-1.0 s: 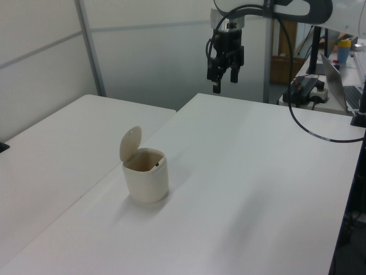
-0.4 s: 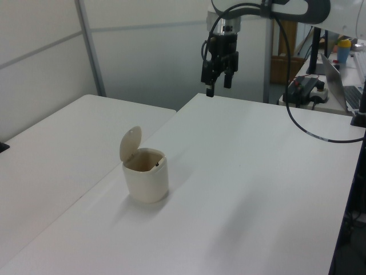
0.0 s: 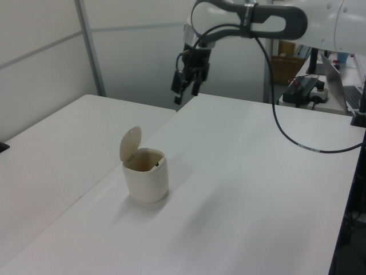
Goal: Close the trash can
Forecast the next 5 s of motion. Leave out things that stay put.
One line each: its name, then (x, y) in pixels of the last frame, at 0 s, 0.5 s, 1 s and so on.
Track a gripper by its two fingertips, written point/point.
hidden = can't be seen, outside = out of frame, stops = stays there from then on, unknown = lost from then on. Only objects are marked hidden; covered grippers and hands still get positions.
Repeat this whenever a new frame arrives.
cream trash can lid: (130, 144) (130, 144) (130, 144) (131, 144) (133, 146) (141, 155) (144, 159) stops
gripper: (194, 95)/(178, 103) (161, 101)/(151, 107) (137, 117)/(136, 118) (130, 125)/(130, 125) (130, 133)/(130, 133) (145, 151)/(145, 151) (150, 159)/(149, 160) (150, 160)/(150, 161) (149, 159)/(149, 160) (173, 130)/(166, 137) (214, 103)/(199, 115)

